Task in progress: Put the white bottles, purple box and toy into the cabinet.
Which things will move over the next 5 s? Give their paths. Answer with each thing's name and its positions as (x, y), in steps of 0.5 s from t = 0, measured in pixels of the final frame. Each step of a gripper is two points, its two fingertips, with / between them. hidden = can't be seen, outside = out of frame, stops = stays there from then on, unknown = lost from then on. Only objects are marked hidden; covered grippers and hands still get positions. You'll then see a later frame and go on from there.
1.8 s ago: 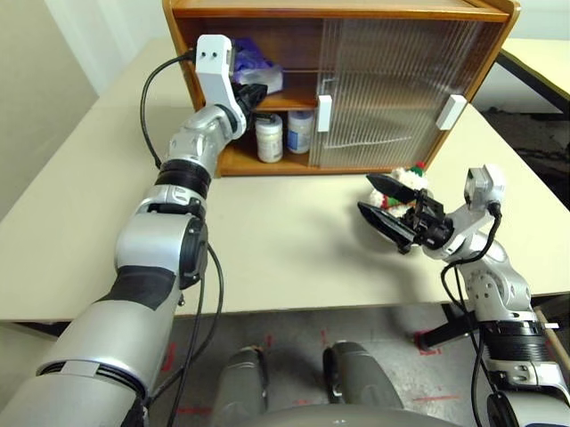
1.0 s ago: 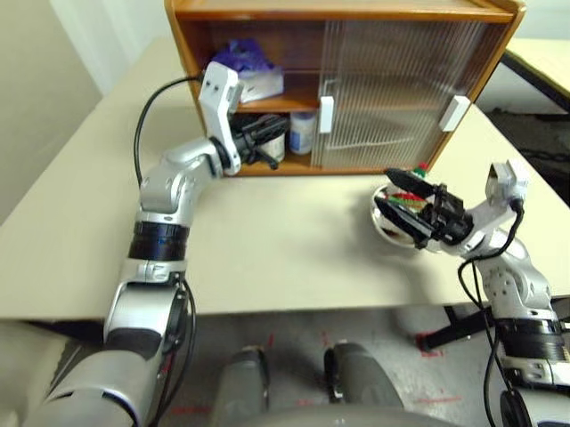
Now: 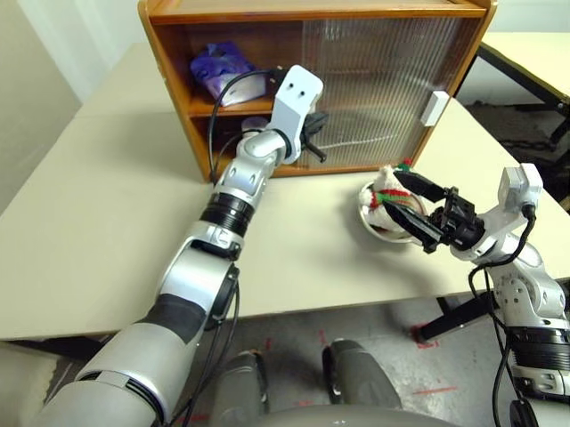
ribbed glass sliding door: (362, 92) (345, 92) (326, 94) (296, 94) (265, 94) (276, 94) stops
ribbed glass sliding door: (379, 92) (362, 91) (359, 90) (365, 90) (379, 92) (403, 95) (415, 96) (415, 96) (414, 95) (408, 95) (385, 94)
white plush toy: (387, 196) (378, 192) (376, 190) (379, 191) (389, 194) (405, 200) (415, 204) stops
steel bowl with handles: (392, 212) (383, 206) (380, 204) (384, 204) (393, 206) (408, 213) (418, 221) stops
left gripper: (323, 113)/(329, 117) (307, 105)/(313, 109) (284, 104)/(289, 107) (254, 105)/(260, 108) (224, 107)/(229, 111) (214, 100)/(220, 103) (233, 139)/(259, 157) (245, 147)/(268, 171) (257, 156)/(277, 184) (264, 161)/(283, 194) (258, 163)/(277, 196)
right gripper: (382, 201)/(393, 173) (382, 199)/(393, 172) (383, 198)/(393, 170) (382, 196)/(391, 168) (380, 190)/(388, 164) (380, 189)/(388, 162) (443, 148)/(466, 138) (466, 135)/(483, 128) (489, 123)/(499, 117) (492, 118)/(497, 114) (458, 120)/(464, 115)

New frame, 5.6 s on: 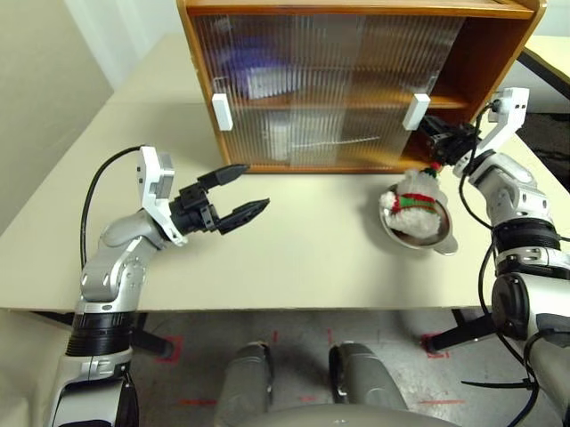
ribbed glass sliding door: (280, 93) (284, 92) (290, 90) (288, 89) (296, 88) (297, 87) (296, 87) (290, 88) stops
ribbed glass sliding door: (358, 93) (330, 91) (310, 90) (304, 89) (312, 88) (313, 88) (311, 88) (305, 88) stops
white plush toy: (415, 204) (419, 205) (425, 207) (424, 207) (430, 209) (430, 210) (432, 189) (433, 98) (434, 66) stops
steel bowl with handles: (418, 221) (422, 221) (427, 222) (427, 222) (433, 225) (433, 225) (432, 225) (427, 222) stops
right gripper: (417, 122)/(424, 116) (397, 120)/(403, 114) (386, 119)/(392, 114) (420, 163)/(440, 153) (437, 191)/(462, 183) (434, 200)/(447, 196) (440, 181)/(447, 178) (446, 91)/(454, 89) (447, 52)/(459, 49) (445, 40)/(462, 38) (465, 88)/(484, 87)

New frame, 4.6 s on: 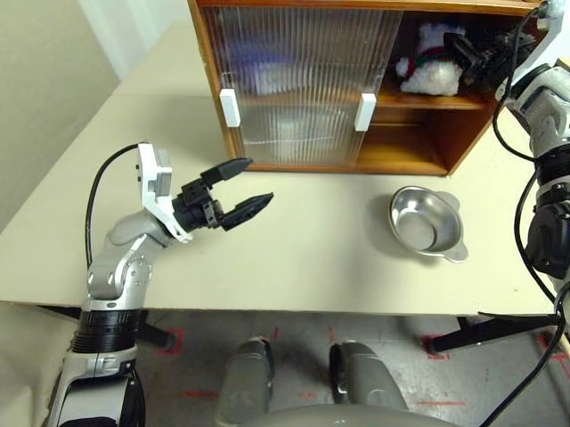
ribbed glass sliding door: (289, 88) (290, 89) (289, 89) (294, 88) stops
ribbed glass sliding door: (304, 88) (305, 89) (303, 90) (308, 89) (313, 89) stops
steel bowl with handles: (426, 222) (426, 222) (423, 221) (427, 222) (431, 223) (426, 226) (434, 198) (412, 172) (404, 146) (404, 136) (411, 130)
right gripper: (444, 37)/(463, 36) (470, 101)/(489, 100) (493, 167)/(514, 167) (473, 202)/(490, 202) (452, 238)/(467, 237) (456, 246)/(460, 245) (463, 223)/(466, 220) (434, 194)/(438, 191) (421, 167)/(424, 164) (415, 156)/(419, 152) (422, 148)/(430, 139)

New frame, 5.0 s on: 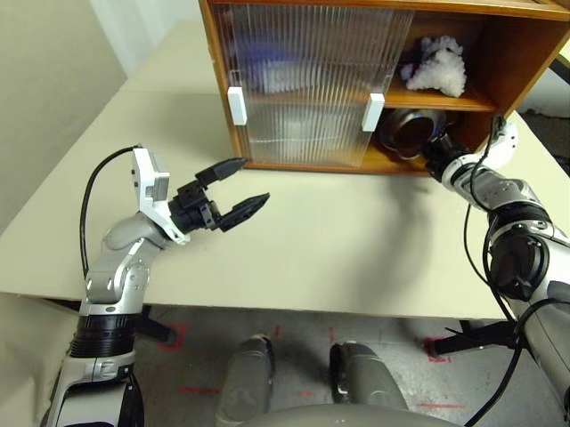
ribbed glass sliding door: (297, 86) (299, 86) (290, 86) (293, 86) (297, 86) (297, 86) (305, 85) (303, 84) (299, 83) (292, 84) (283, 84)
ribbed glass sliding door: (313, 87) (315, 87) (306, 86) (309, 87) (312, 87) (317, 86) (344, 86) (383, 87) (425, 88) (426, 88) (417, 87)
white plush toy: (436, 68) (438, 68) (429, 65) (432, 66) (435, 67) (436, 65) (440, 66) (437, 65) (432, 64) (426, 64) (418, 63)
steel bowl with handles: (411, 130) (408, 130) (402, 129) (404, 130) (406, 131) (407, 129) (411, 129) (408, 128) (404, 127) (398, 126) (391, 126)
left gripper: (247, 159)/(270, 194) (246, 160)/(270, 195) (248, 162)/(271, 199) (252, 166)/(273, 202) (252, 168)/(273, 204) (253, 167)/(275, 203) (255, 167)/(274, 203) (252, 163)/(272, 197) (248, 157)/(269, 190) (192, 153)/(222, 172) (133, 169)/(172, 176)
right gripper: (422, 148)/(430, 139) (414, 141)/(427, 135) (418, 174)/(428, 173) (377, 159)/(386, 156) (337, 133)/(345, 131) (354, 116)/(362, 113) (380, 112)/(387, 110) (417, 112)/(424, 110) (455, 111)/(463, 110) (436, 146)/(453, 143) (485, 158)/(510, 161)

